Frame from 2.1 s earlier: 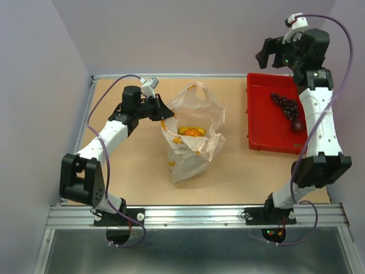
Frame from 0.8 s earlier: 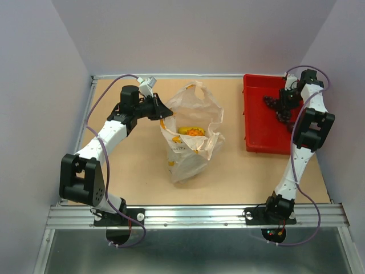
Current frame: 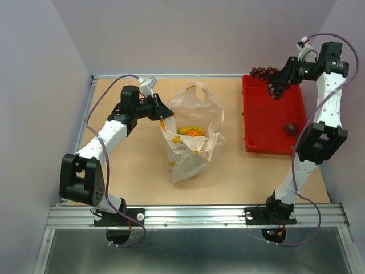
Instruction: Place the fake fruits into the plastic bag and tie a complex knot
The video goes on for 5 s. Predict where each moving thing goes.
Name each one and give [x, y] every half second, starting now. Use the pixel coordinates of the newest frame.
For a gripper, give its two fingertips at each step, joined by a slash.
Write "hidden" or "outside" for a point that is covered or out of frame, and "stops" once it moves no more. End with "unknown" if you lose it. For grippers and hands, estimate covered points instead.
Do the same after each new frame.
bunch of purple grapes: [271, 80] [216, 82] [197, 113] [181, 130] [177, 128] stops
dark red round fruit: [291, 129] [291, 129] hidden hidden [290, 128] [290, 128] [289, 128] [287, 128] [265, 111] [221, 87] [187, 118]
robot's right gripper: [271, 81]/[274, 81] [220, 80]/[221, 79] [196, 107]/[197, 105] [200, 107]/[209, 97] [262, 106]/[279, 103] [283, 131]/[300, 129] [281, 128]/[297, 125] [282, 132]/[294, 129] [278, 115]/[288, 113] [200, 89]/[206, 82] [181, 108]/[188, 96]

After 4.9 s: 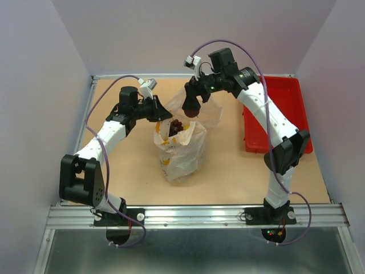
translucent plastic bag: [186, 132] [186, 133] [185, 130] [182, 125] [182, 118] [183, 121] stops
bunch of purple grapes: [177, 128] [176, 129] [181, 126] [190, 121] hidden hidden hidden [192, 129] [193, 128] [193, 127] hidden
dark red round fruit: [192, 110] [183, 126] [187, 124] [194, 121] hidden hidden hidden hidden hidden hidden hidden
robot's left gripper: [172, 115]/[172, 115] [172, 114]/[172, 114] [171, 114]/[171, 114] [171, 96]/[171, 96] [167, 88]/[175, 92] [142, 98]/[154, 106] [139, 99]/[151, 106] [141, 103]/[152, 111] [150, 101]/[159, 109] [152, 101]/[152, 101] [125, 104]/[125, 104]
robot's right gripper: [182, 107]/[188, 96] [191, 99]/[200, 85] [202, 99]/[209, 90] [201, 98]/[201, 98] [201, 98]/[201, 98] [203, 104]/[203, 104] [206, 111]/[206, 111] [208, 113]/[208, 113] [210, 114]/[210, 114] [215, 110]/[215, 110] [241, 104]/[241, 104]

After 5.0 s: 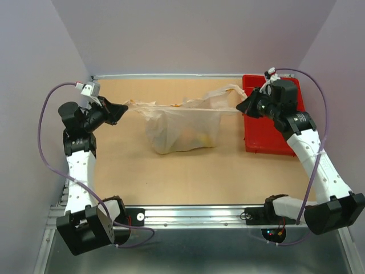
translucent plastic bag: [184, 123] [184, 133] [183, 134] [182, 131] [182, 131] [182, 131] [182, 134] [185, 137] stops
robot's left gripper: [125, 106]/[125, 106] [126, 131]/[126, 131] [122, 125]/[122, 125] [121, 123]/[121, 123] [110, 80]/[126, 92] [183, 98]/[190, 111] [187, 121]/[188, 132] [189, 137]/[189, 139] stops
robot's right gripper: [240, 106]/[240, 106] [229, 133]/[229, 133] [227, 128]/[233, 129] [228, 114]/[230, 114] [226, 114]/[226, 114] [227, 114]/[227, 114] [228, 113]/[228, 113] [227, 112]/[227, 112] [220, 106]/[224, 106] [229, 129]/[236, 116] [208, 138]/[210, 123]

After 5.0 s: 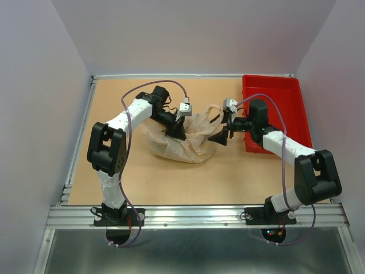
robot's left gripper: [187, 140]/[187, 140] [189, 142]/[189, 142] [189, 139]/[189, 139] [184, 130]/[184, 130] [182, 121]/[184, 126] [192, 114]/[193, 119] [201, 120]/[201, 120] [141, 84]/[152, 94] [130, 125]/[141, 132] [146, 121]/[156, 131] [159, 111]/[166, 119]
robot's right gripper: [208, 138]/[210, 123] [194, 134]/[196, 121] [191, 121]/[191, 121] [192, 122]/[192, 122] [191, 126]/[191, 126] [191, 130]/[191, 130] [189, 129]/[189, 127] [188, 126]/[188, 126] [189, 130]/[189, 130] [189, 134]/[189, 134] [186, 136]/[186, 136]

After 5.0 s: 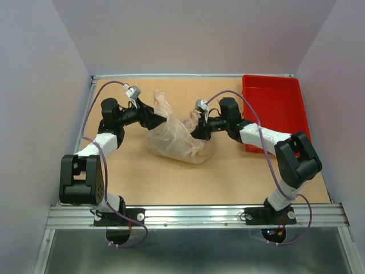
translucent plastic bag: [179, 135] [179, 134] [179, 136] [179, 138] [180, 140] [179, 142] [183, 146] [184, 146] [185, 143] stops
robot's left gripper: [159, 111]/[166, 118] [162, 113]/[166, 118] [169, 115]/[169, 115] [170, 131]/[170, 131] [168, 125]/[168, 125] [170, 123]/[170, 123] [179, 142]/[179, 142] [176, 137]/[176, 137] stops
robot's right gripper: [187, 137]/[187, 137] [187, 137]/[187, 137] [187, 136]/[187, 136] [186, 131]/[186, 131] [187, 144]/[187, 144] [192, 158]/[192, 158] [187, 150]/[187, 148] [198, 148]/[199, 133] [209, 147]/[214, 132] [221, 145]/[227, 133] [216, 135]/[220, 131]

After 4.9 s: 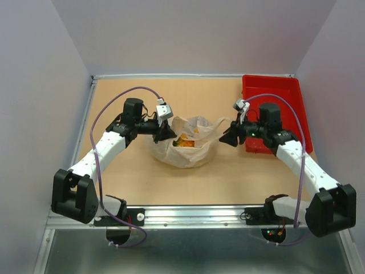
robot's left gripper: [177, 135]/[177, 135] [182, 139]/[182, 139] [189, 142]/[189, 142] [188, 135]/[188, 135] [189, 135]/[189, 135] [189, 135]/[189, 135] [192, 136]/[192, 136] [194, 133]/[194, 133] [197, 137]/[197, 139] [188, 133]/[189, 142] [186, 132]/[186, 132]
robot's right gripper: [219, 139]/[222, 134] [199, 131]/[200, 131] [185, 129]/[186, 128] [194, 138]/[196, 125] [212, 130]/[215, 124] [203, 133]/[203, 133] [194, 138]/[194, 132] [194, 139]/[194, 130] [191, 134]/[191, 132] stops

